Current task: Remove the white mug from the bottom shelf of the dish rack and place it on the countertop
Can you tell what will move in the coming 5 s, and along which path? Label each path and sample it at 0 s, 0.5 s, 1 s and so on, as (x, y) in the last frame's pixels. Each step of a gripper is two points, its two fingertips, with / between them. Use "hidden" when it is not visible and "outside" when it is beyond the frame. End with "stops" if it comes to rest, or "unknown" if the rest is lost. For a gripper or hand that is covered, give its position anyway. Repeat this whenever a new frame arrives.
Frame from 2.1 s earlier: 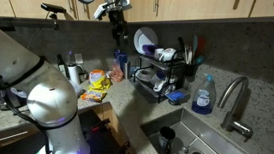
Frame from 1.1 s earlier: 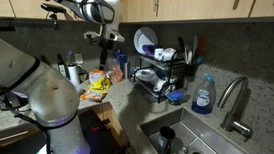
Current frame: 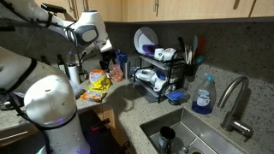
gripper: (110, 72)/(115, 64) (115, 80)/(122, 72) (117, 84)/(124, 77) (117, 84)/(124, 77) (135, 84)/(139, 75) (141, 85)/(143, 75) (145, 88)/(147, 77) (146, 90)/(148, 80) (146, 91)/(149, 80) (145, 92)/(148, 81) (144, 91)/(147, 81)

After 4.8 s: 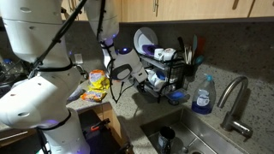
gripper: (145, 92)/(148, 81) (140, 89)/(145, 79) (135, 89)/(141, 79) (129, 91)/(134, 81) (130, 96)/(135, 87) (139, 97)/(145, 87) (139, 95)/(144, 85) (140, 89)/(144, 80) (144, 87)/(148, 78) (151, 92)/(154, 83) (150, 92)/(154, 83)

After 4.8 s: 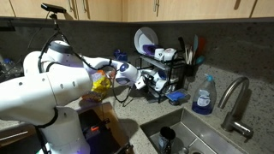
gripper: (151, 92)/(154, 83) (149, 92)/(152, 83) (146, 93)/(150, 83) (148, 95)/(152, 85) (149, 96)/(153, 86) (150, 100)/(154, 90) (149, 102)/(154, 92) (149, 102)/(153, 92) (151, 102)/(155, 93) (151, 102)/(155, 92) (153, 98)/(158, 88)

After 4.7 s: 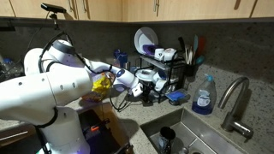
gripper: (151, 102)/(156, 92) (154, 96)/(158, 86) (154, 96)/(158, 86) (153, 96)/(157, 87) (151, 96)/(155, 86) (148, 92)/(153, 82) (150, 92)/(154, 82) (152, 92)/(156, 82) (153, 91)/(157, 82) (154, 92)/(158, 83) (156, 91)/(158, 86)

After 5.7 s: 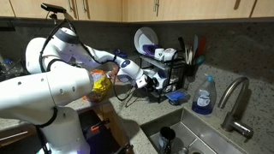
white mug: (161, 84) (161, 84) (160, 83) (160, 81) (160, 80) (159, 81) (157, 81) (155, 80) (151, 81) (150, 83) (147, 87)
gripper: (157, 90)/(158, 90) (157, 90)/(157, 90) (156, 90)/(156, 89) (155, 88)/(155, 87) (153, 86)/(153, 85) (152, 86)/(152, 85) (151, 86)/(151, 86) (148, 86)/(148, 85) (144, 88)/(145, 87) (143, 89)/(144, 88) (141, 92)/(142, 92)

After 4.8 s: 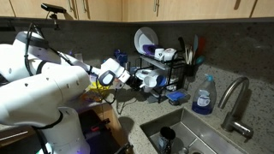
white mug: (149, 83) (143, 91) (141, 92) (142, 91) (143, 92) (144, 91) (143, 91) (140, 91) (138, 93) stops
gripper: (143, 90)/(143, 90) (139, 93)/(139, 92) (137, 95)/(137, 95) (137, 98)/(137, 98) (139, 100)/(139, 99) (140, 99)/(141, 98) (140, 97)/(140, 97) (139, 99)/(139, 99) (136, 99)/(136, 99) (134, 101)/(134, 96) (132, 101)/(133, 95)

